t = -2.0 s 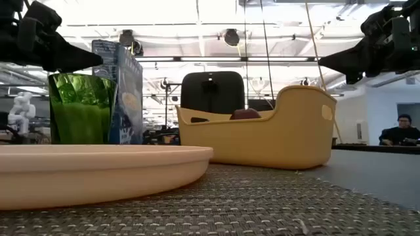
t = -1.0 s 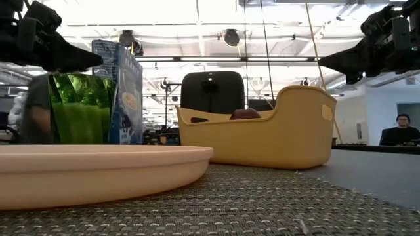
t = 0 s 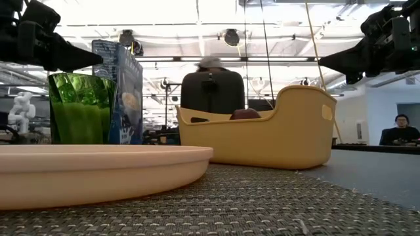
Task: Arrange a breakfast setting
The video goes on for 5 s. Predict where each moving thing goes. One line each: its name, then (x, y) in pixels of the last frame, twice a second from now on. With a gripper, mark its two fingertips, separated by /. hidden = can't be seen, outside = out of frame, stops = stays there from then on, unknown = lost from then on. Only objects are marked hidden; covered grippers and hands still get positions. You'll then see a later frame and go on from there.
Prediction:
robot's left gripper: (104, 60)/(102, 59) (104, 59)/(102, 58) (102, 41)/(99, 37) (102, 34)/(99, 29) (102, 35)/(99, 30) (102, 43)/(99, 39) (103, 45)/(101, 40) (104, 43)/(100, 32) (108, 28)/(101, 9) outside (113, 0)/outside

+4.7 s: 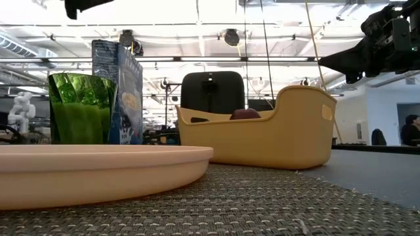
blue cereal box: (117, 100) (117, 100) (117, 100) (115, 101) (109, 100) (100, 98) (116, 60) (129, 37) (143, 31) (164, 18) (182, 7)
robot's left gripper: outside (116, 7)/(120, 3) (113, 42)/(116, 43) (108, 65)/(109, 66) (108, 67)/(108, 67) (109, 66)/(109, 66) (120, 23)/(120, 23) outside outside outside outside
robot's right gripper: (320, 68)/(320, 68) (320, 68)/(320, 68) (320, 68)/(320, 68) (320, 68)/(320, 68) (320, 68)/(320, 68) (320, 68)/(320, 68) (320, 68)/(320, 68) (320, 67)/(320, 67) (320, 50)/(318, 53) (320, 35)/(316, 57) (321, 28)/(312, 59)

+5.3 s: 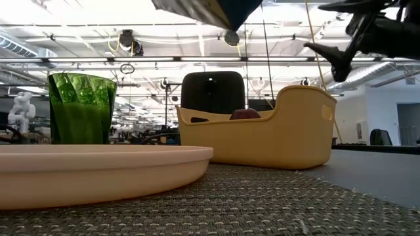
blue cereal box: (194, 0) (197, 0) (198, 0) (196, 0) (196, 0) (196, 0) (197, 0) (201, 0) (202, 0) (200, 0) (204, 0)
robot's right gripper: (315, 18)/(304, 51) (300, 12)/(291, 48) (284, 9)/(277, 47) outside/(259, 30) outside/(259, 29) outside/(258, 36) outside/(257, 40) (262, 3)/(257, 46) (262, 1)/(258, 44) (250, 1)/(243, 44) outside/(241, 37)

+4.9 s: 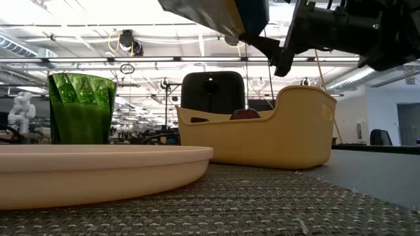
blue cereal box: (203, 0) (210, 0) (212, 0) (211, 0) (210, 0) (209, 0) (196, 0) (177, 1) (144, 7) (117, 9) (93, 6)
robot's right gripper: outside/(241, 36) outside/(241, 36) outside/(242, 34) outside/(243, 32) outside/(242, 30) outside/(243, 32) (248, 3)/(243, 39) (247, 2)/(240, 38) outside/(215, 31) outside/(203, 21) outside/(192, 7)

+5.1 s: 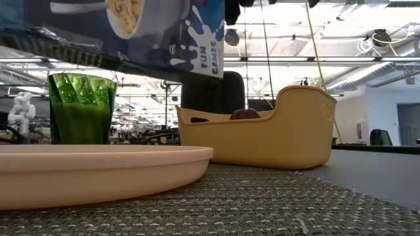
blue cereal box: (89, 5) (84, 3) (84, 1) (80, 3) (82, 0) (75, 16) (74, 12) (75, 14) (77, 17) (79, 19) (80, 20)
robot's right gripper: outside/(190, 2) outside/(190, 1) outside/(189, 2) outside outside outside outside outside outside/(183, 2) stops

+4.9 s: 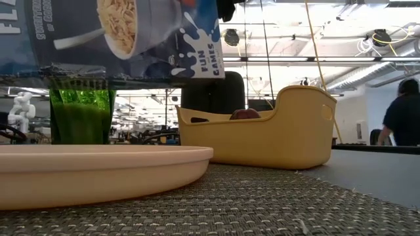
blue cereal box: (81, 22) (76, 12) (70, 6) (64, 3) (58, 0) (60, 0) (61, 0) (59, 5) (56, 7) (59, 15) (62, 8)
robot's right gripper: outside/(184, 5) outside outside outside outside outside outside outside outside outside outside

